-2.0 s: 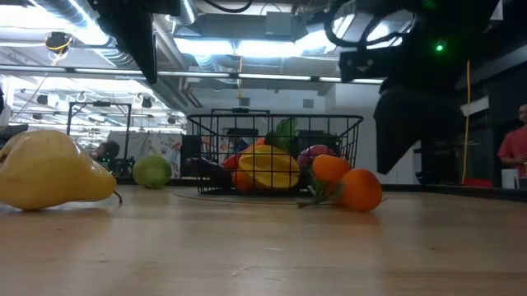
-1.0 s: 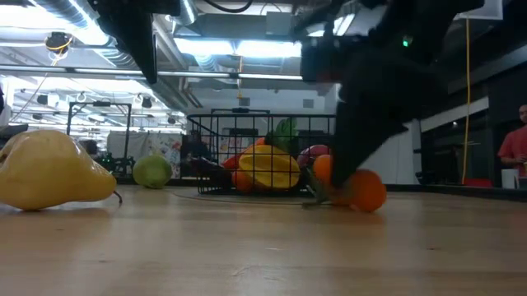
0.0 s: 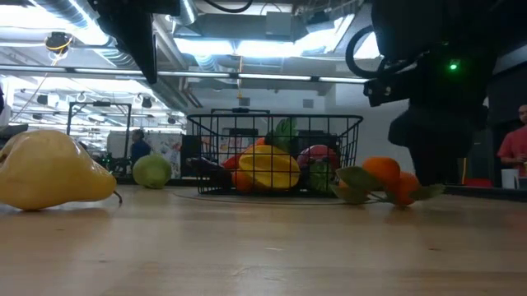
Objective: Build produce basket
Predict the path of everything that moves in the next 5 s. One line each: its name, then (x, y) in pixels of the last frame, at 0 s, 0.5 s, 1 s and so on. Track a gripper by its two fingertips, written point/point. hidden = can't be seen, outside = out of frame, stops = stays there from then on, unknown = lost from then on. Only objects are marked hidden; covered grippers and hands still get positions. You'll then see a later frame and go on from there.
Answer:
orange cluster with leaves: (384, 182) (378, 181) (372, 182) (370, 182) (366, 181) (339, 145) (306, 101) (273, 56) hidden hidden hidden
robot's right gripper: (412, 182)/(417, 173) (393, 176)/(399, 169) (417, 182)/(425, 175) (380, 189)/(391, 185) (365, 204)/(377, 201) (355, 197)/(363, 195) (354, 196)/(355, 196) (300, 91)/(300, 91) outside outside outside

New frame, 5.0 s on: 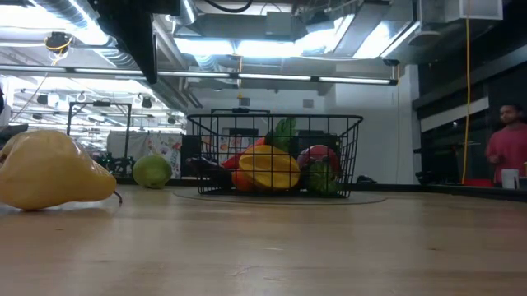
orange cluster with leaves: hidden (323, 5) (322, 23) (306, 44) hidden hidden hidden hidden hidden hidden hidden
red vegetable with green leaf: (263, 148) (263, 148) (263, 148) (263, 148) (253, 149) (240, 150) stops
robot's left gripper: (157, 80)/(155, 76) (157, 80)/(155, 76) (157, 80)/(155, 76) (157, 80)/(155, 76) (157, 80)/(155, 76) (157, 80)/(155, 76) (164, 77)/(163, 72) (166, 76)/(167, 71) (187, 69)/(189, 61) (151, 94)/(159, 94) (139, 144)/(150, 145)
robot's right gripper: outside (335, 19)/(335, 19) (332, 40)/(332, 40) (320, 47)/(321, 47) (316, 55)/(323, 54) (357, 62)/(362, 63) (385, 39)/(385, 42) (393, 25)/(391, 29) stops

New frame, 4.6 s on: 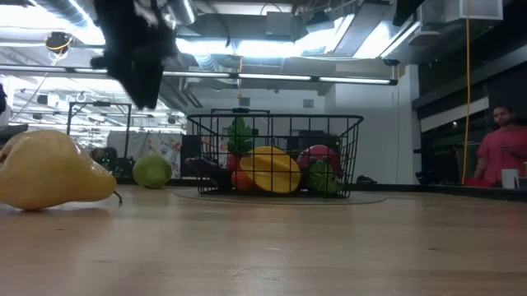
green lime: (152, 171) (152, 171) (152, 171) (152, 171) (152, 171) (156, 169) (159, 167) (160, 145) (160, 111) (160, 77) (186, 37)
robot's left gripper: (144, 105)/(154, 105) (138, 151)/(150, 152) (145, 170)/(157, 172) (147, 179)/(159, 182) (147, 179)/(157, 182) (147, 189)/(148, 189) (153, 181)/(153, 181) (132, 151)/(132, 151) (107, 125)/(107, 125) (137, 83)/(137, 83) (178, 35)/(178, 35)
robot's right gripper: (392, 25)/(389, 28) (391, 25)/(388, 28) (384, 23)/(382, 26) (383, 22)/(381, 25) (383, 22)/(381, 25) (382, 22)/(380, 25) (381, 21)/(380, 25) (385, 21)/(383, 25) stops

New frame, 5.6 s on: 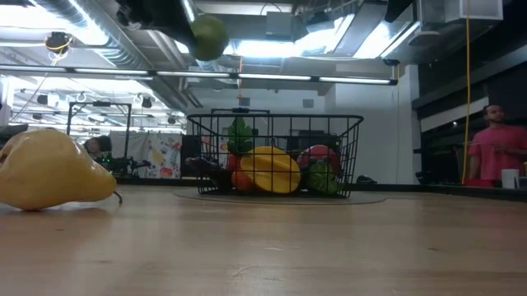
green lime: (207, 38) (217, 73) (227, 109) (237, 144) (237, 144) (237, 144) (237, 144) (237, 144) (237, 144) hidden hidden
yellow pear: (51, 171) (51, 171) (51, 171) (51, 171) (51, 171) (51, 171) (96, 172) (210, 174) (323, 177) (370, 178) (371, 178)
robot's left gripper: (195, 39)/(195, 39) (229, 73)/(229, 73) (229, 99)/(230, 100) (224, 100)/(229, 103) (206, 53)/(207, 46) (82, 112)/(73, 106) outside (122, 187)/(122, 185) (271, 145)/(276, 141) (266, 161)/(270, 159) (261, 165)/(261, 156)
robot's right gripper: (384, 20)/(382, 25) (383, 20)/(381, 24) (383, 20)/(381, 24) (383, 20)/(381, 24) (384, 20)/(382, 24) (384, 19)/(382, 24) (382, 17)/(381, 23) (382, 17)/(380, 23) (378, 15)/(378, 21) (386, 13)/(386, 22) (450, 107)/(447, 108)

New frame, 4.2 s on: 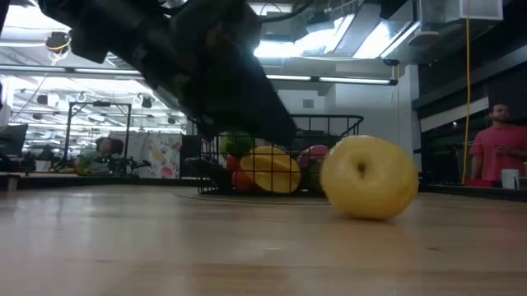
yellow pear: (369, 178) (370, 178) (371, 178) (372, 178) (374, 178) (377, 179) (383, 179) (387, 180) (381, 180) (373, 179) (365, 178)
robot's left gripper: (287, 134)/(292, 127) (264, 164)/(267, 162) (268, 159)/(269, 150) (269, 158)/(270, 149) (268, 160)/(269, 151) (263, 166)/(263, 158) (256, 173)/(256, 166) stops
robot's right gripper: (378, 14)/(377, 21) (419, 33)/(415, 42) (456, 143)/(458, 140) (388, 177)/(397, 176) (376, 187)/(381, 187) (410, 201)/(411, 203) (453, 211)/(448, 212) (462, 208)/(449, 209) (440, 199)/(429, 201) (427, 223)/(416, 221) (414, 218)/(414, 218)

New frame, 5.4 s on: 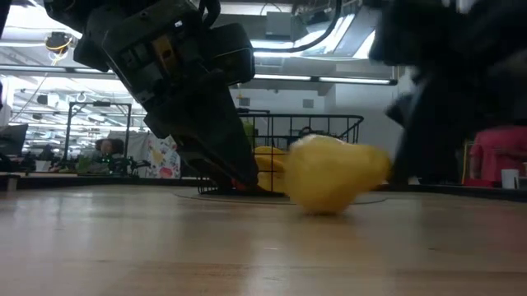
yellow pear: (334, 173) (291, 87) (296, 64) (293, 23) (297, 4) (302, 19) (288, 28) (279, 29) (279, 56) (278, 100) (278, 145)
robot's left gripper: (256, 174)/(257, 167) (255, 174)/(255, 168) (264, 157)/(263, 148) (266, 126)/(259, 110) outside outside outside outside stops
robot's right gripper: (389, 186)/(389, 186) (332, 93)/(332, 93) (327, 74)/(327, 74) (315, 31)/(315, 31) outside (328, 11)/(328, 11) (306, 24)/(306, 24) (302, 23)/(302, 23) stops

